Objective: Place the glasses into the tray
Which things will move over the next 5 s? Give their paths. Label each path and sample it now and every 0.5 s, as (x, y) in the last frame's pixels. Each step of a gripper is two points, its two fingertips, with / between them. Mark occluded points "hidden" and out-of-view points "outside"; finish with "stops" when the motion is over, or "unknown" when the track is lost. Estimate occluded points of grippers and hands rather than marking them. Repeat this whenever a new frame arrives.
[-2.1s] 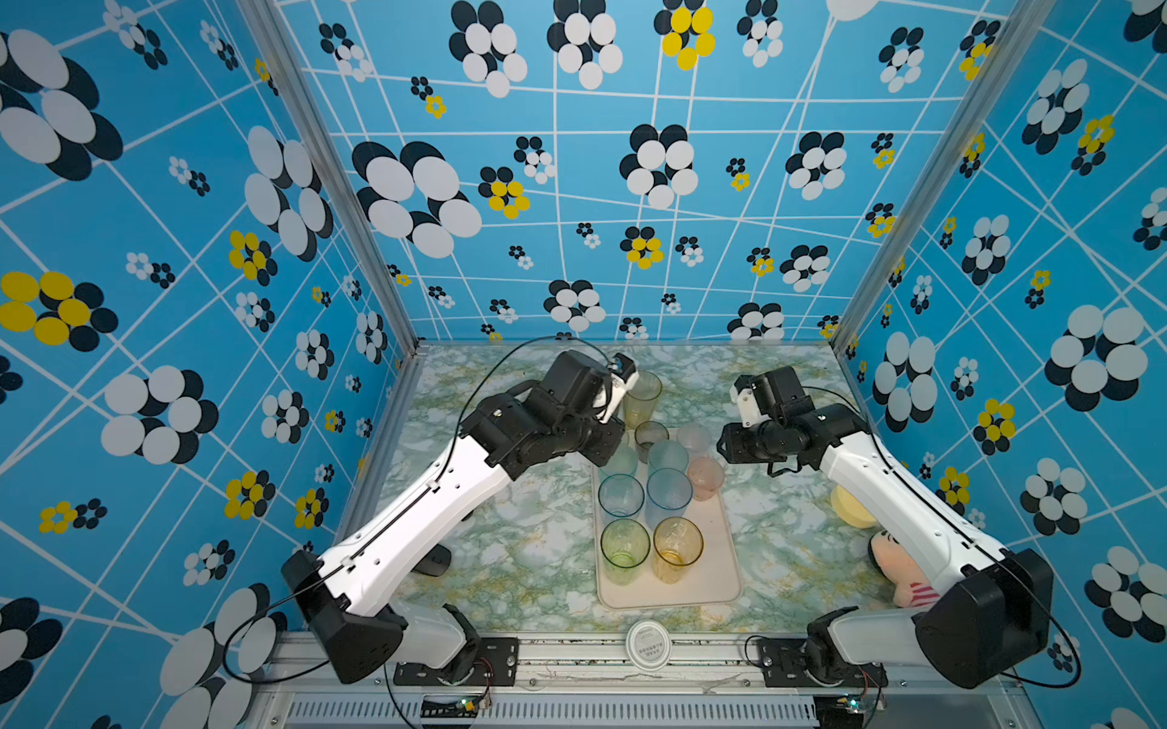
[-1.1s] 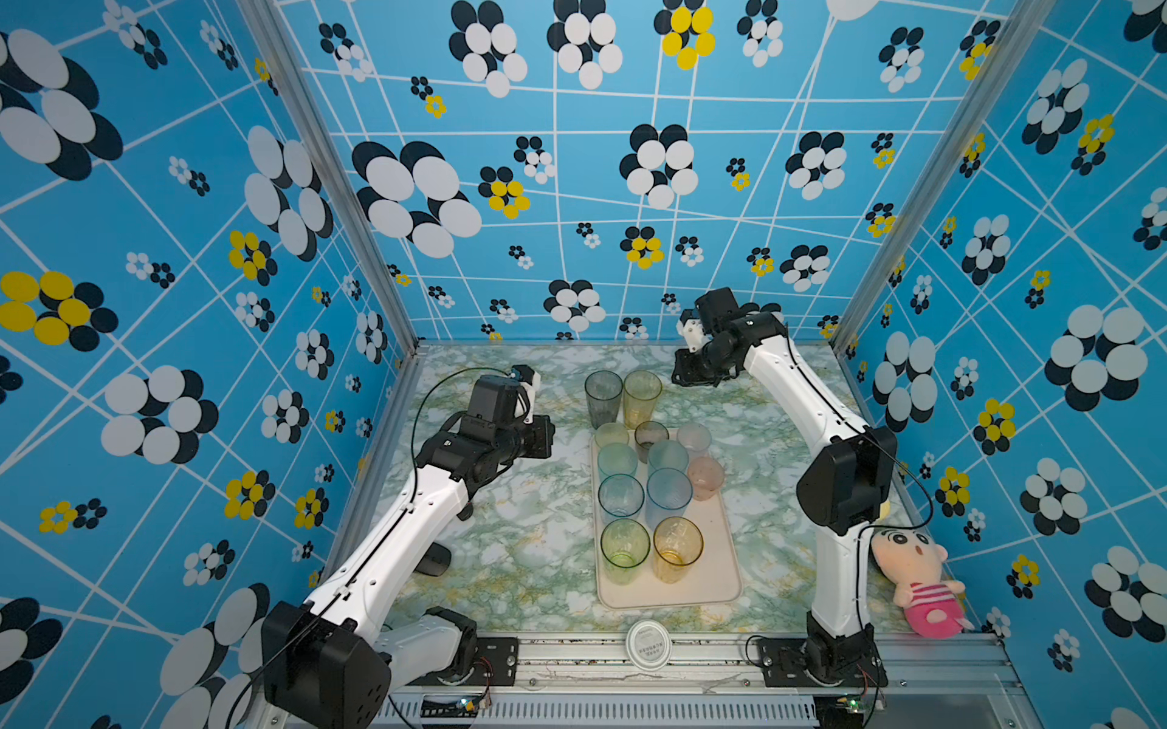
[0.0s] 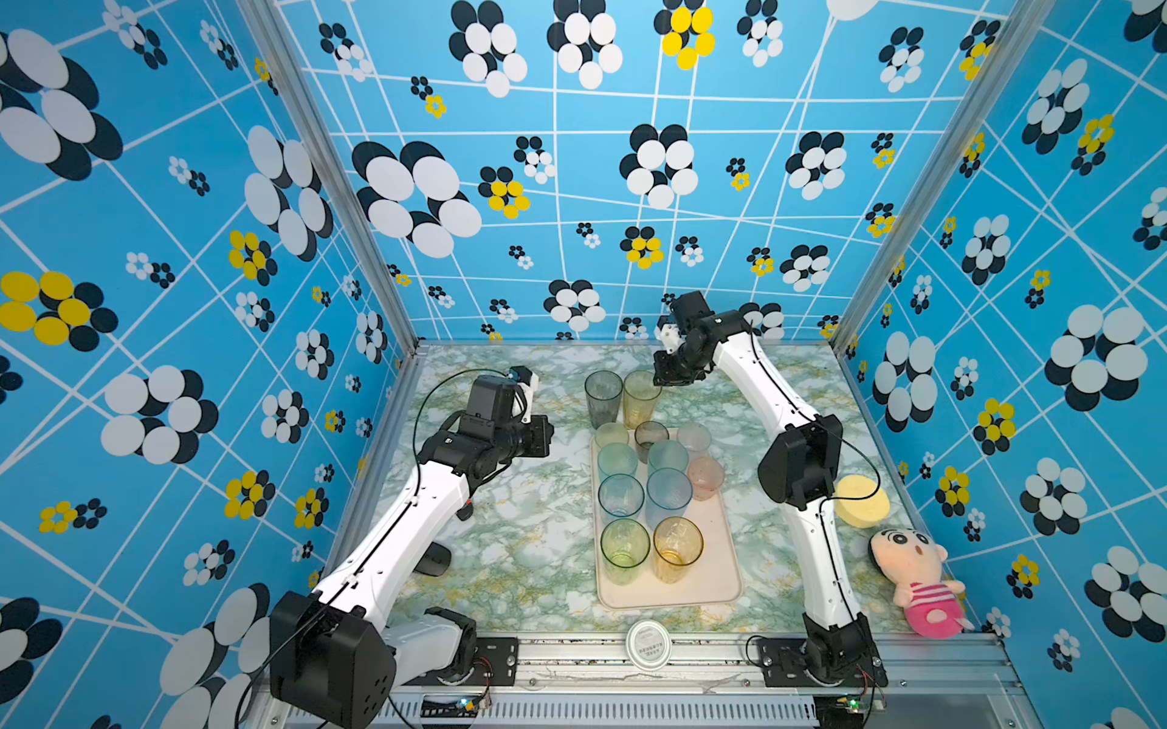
tall amber glass: (640, 399) (639, 400) (640, 398) (645, 390) (658, 372) (702, 379) (751, 459) (740, 510) (735, 527) (730, 543) (726, 552)
robot's right gripper: (655, 383)/(662, 382) (651, 387)/(658, 387) (658, 387)/(659, 386) (659, 387)/(661, 387) (675, 365)/(676, 365) (725, 373)/(727, 373) (780, 451)/(782, 451) (765, 500)/(767, 499) (753, 527)/(755, 526) (752, 533)/(754, 533) (748, 539)/(750, 539)

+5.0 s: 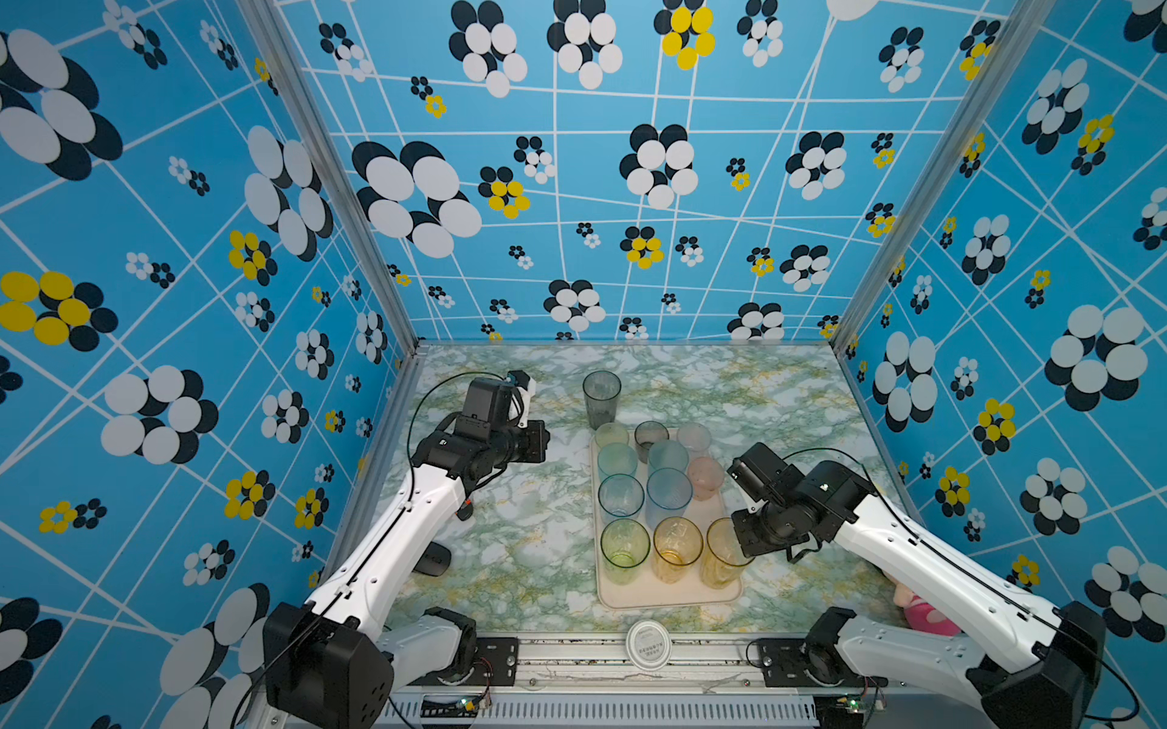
robot's right gripper: (748, 539)/(750, 539) (748, 539)/(750, 539) (746, 539)/(750, 538) (743, 539)/(754, 537) (744, 537)/(756, 535) (747, 517)/(765, 514) (719, 455)/(737, 449) (654, 378)/(671, 371) (626, 379)/(639, 374) (617, 378)/(628, 375) (613, 377)/(624, 375)

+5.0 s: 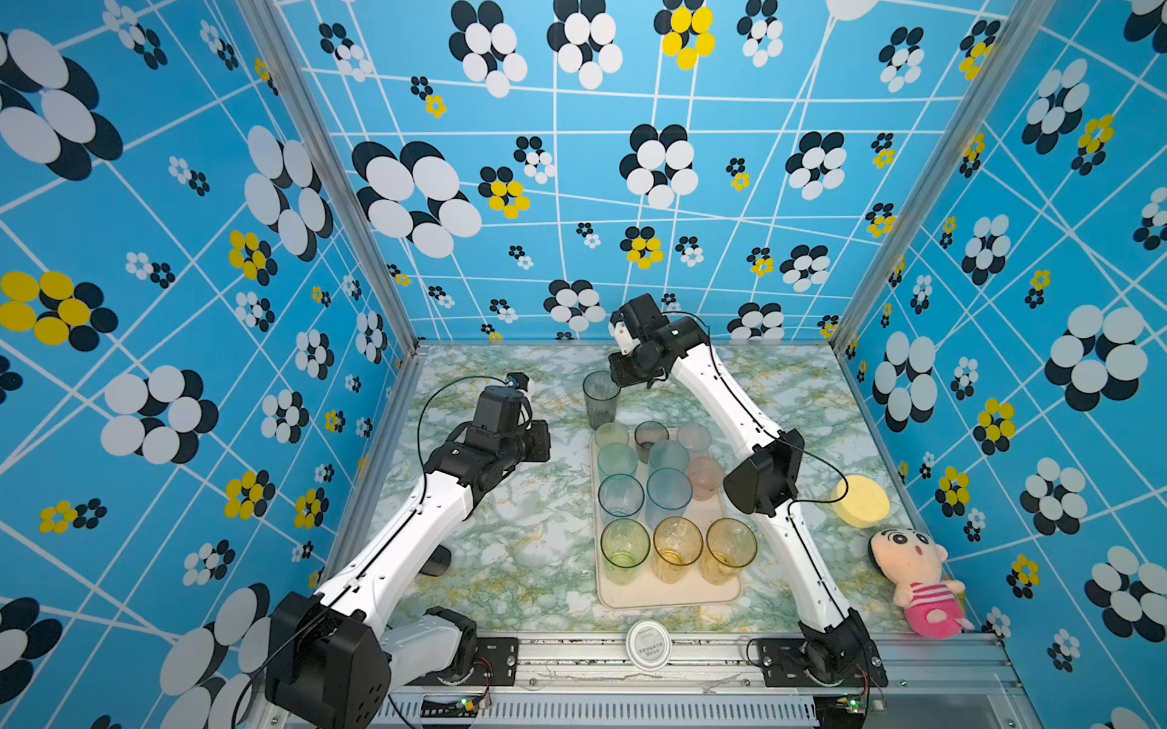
tall grey glass: (602, 399) (602, 399) (602, 399) (600, 398) (605, 393) (644, 373) (707, 400) (741, 448) (738, 483) (726, 491) (719, 497)
robot's right gripper: (613, 378)/(624, 375) (615, 381)/(624, 379) (616, 384)/(621, 382) (617, 381)/(619, 381) (621, 379)/(622, 379) (660, 352)/(662, 351) (741, 385)/(743, 385) (777, 439)/(779, 439) (764, 472)/(766, 472) (749, 479)/(750, 479) (740, 481)/(741, 481)

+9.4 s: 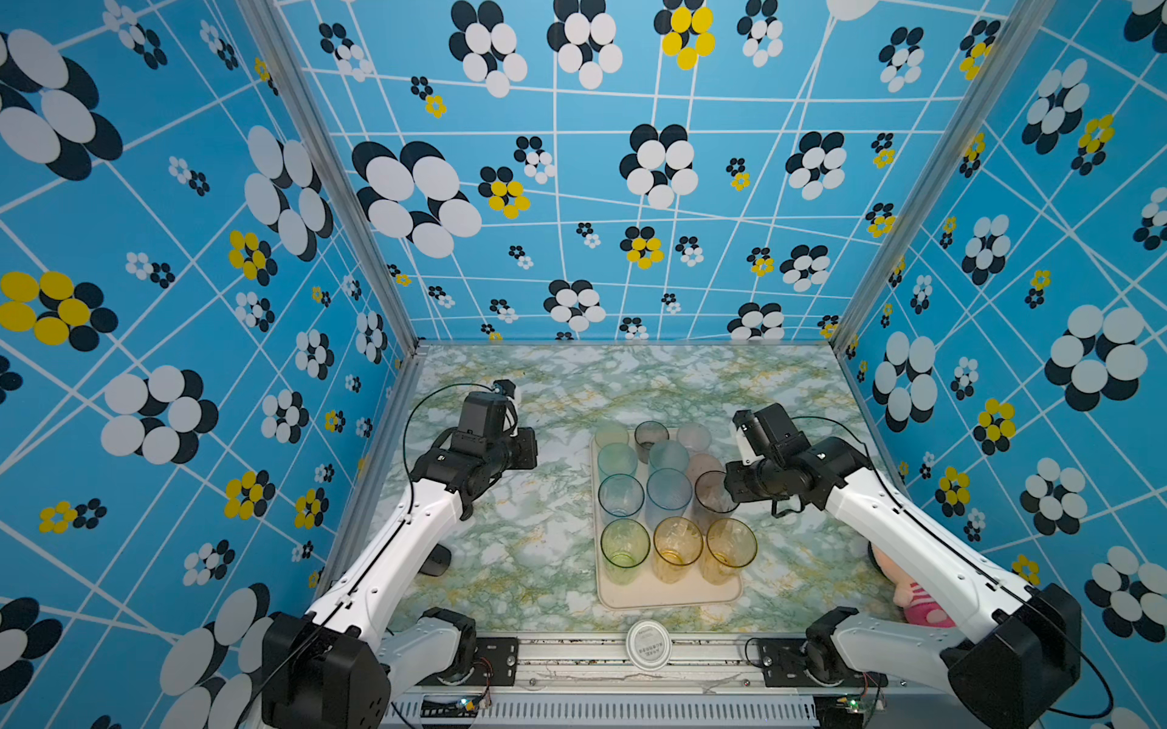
robot's left gripper: (527, 438)/(534, 438) (526, 441)/(533, 440) (497, 432)/(536, 431) (465, 427)/(513, 423) (466, 446)/(511, 446) (468, 437)/(512, 440) stops
robot's right gripper: (726, 485)/(744, 483) (734, 467)/(758, 465) (785, 439)/(835, 445) (803, 449)/(856, 463) (800, 448)/(848, 464) (801, 449)/(846, 466) (791, 439)/(836, 450) (776, 430)/(817, 437) (776, 442)/(815, 450) (768, 435)/(811, 442) (763, 435)/(807, 441)

